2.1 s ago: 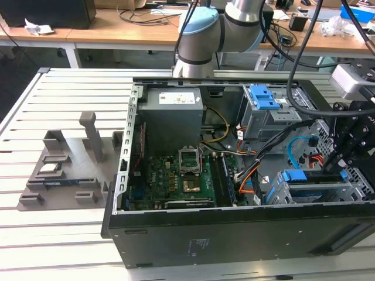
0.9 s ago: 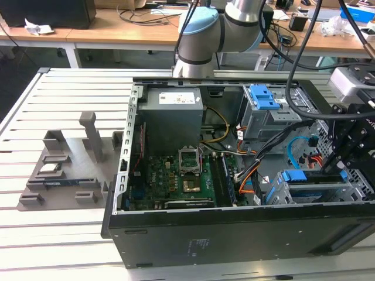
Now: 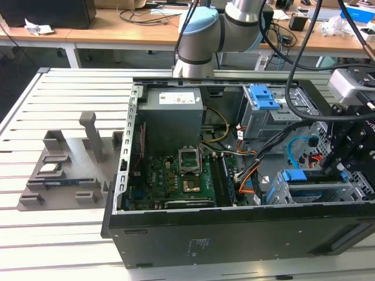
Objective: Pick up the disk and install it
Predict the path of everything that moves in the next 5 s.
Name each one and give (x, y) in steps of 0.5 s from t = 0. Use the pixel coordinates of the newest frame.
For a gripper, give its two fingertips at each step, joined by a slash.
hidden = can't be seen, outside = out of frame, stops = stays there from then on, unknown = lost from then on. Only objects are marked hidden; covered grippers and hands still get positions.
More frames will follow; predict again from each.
gripper: (327, 165)/(331, 172) (331, 160)/(335, 166) (336, 152)/(338, 156) (343, 144)/(344, 145) (344, 144)/(344, 144) (344, 144)/(344, 144) (340, 139)/(347, 149) (335, 139)/(341, 148) (321, 133)/(326, 141) (314, 134)/(320, 142) (310, 136)/(316, 144)

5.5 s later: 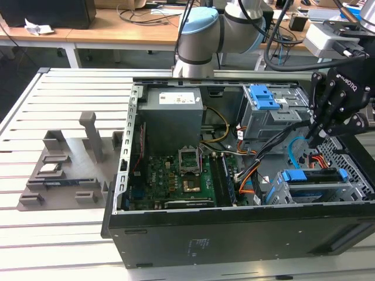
blue SATA cable: (299, 147) (299, 147) (300, 148) (300, 151) (301, 153) (303, 156) stops
gripper: (310, 136)/(315, 144) (312, 140)/(312, 140) (312, 140)/(313, 140) (316, 147)/(316, 147) (318, 156)/(318, 156) (317, 161)/(318, 161) (319, 167)/(319, 167) (319, 168)/(319, 168) (320, 168)/(320, 168) stops

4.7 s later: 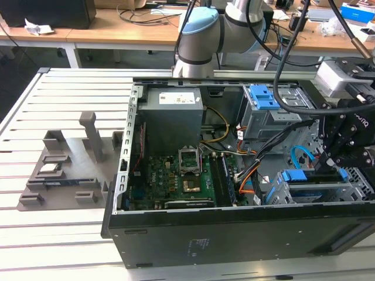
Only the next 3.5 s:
gripper: (321, 167)/(321, 167) (321, 167)/(322, 167) (320, 169)/(320, 169) (319, 170)/(320, 170) (319, 168)/(321, 171) (325, 154)/(325, 154) (332, 143)/(333, 143) (333, 142)/(333, 142)

